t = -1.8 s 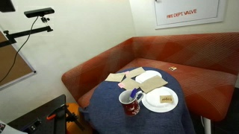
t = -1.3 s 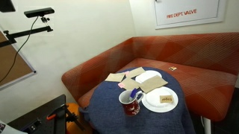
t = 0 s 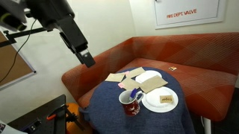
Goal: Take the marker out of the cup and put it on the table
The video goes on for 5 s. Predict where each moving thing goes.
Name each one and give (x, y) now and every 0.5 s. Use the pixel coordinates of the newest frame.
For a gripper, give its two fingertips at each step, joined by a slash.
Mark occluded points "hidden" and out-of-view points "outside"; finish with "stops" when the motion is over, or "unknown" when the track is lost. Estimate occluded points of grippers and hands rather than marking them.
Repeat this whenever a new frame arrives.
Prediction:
gray marker with blue cap: (130, 98) (130, 98) (130, 98) (130, 98) (130, 98) (130, 98) (130, 98) (131, 99) (130, 98) (128, 89) (125, 76)
gripper: (92, 66)/(86, 63) (114, 79)/(104, 73) (123, 85)/(114, 77) (133, 89)/(123, 81) (137, 92)/(127, 85) (138, 93)/(130, 87) (137, 94)/(132, 90) (136, 94)/(133, 92) (135, 92)/(133, 90) (132, 81)/(129, 80) (130, 65)/(127, 65)

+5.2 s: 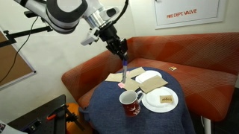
gray marker with blue cap: (124, 71) (116, 68) (108, 70) (104, 71) (103, 71) (103, 73) (102, 78) (103, 85) (105, 91) (109, 92) (112, 91)
gripper: (127, 60)/(124, 60) (118, 58)/(115, 58) (110, 61)/(107, 61) (106, 62)/(103, 63) (105, 63)/(102, 64) (104, 65)/(101, 66) (103, 71)/(100, 72) (103, 78)/(100, 79) (105, 83)/(102, 84) (109, 84)/(106, 85) (113, 83)/(107, 85)

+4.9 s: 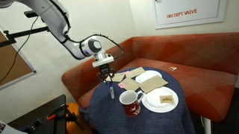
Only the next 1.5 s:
gripper: (112, 83)/(108, 85) (115, 80)/(105, 84) (115, 73)/(105, 78) (115, 63)/(104, 69)

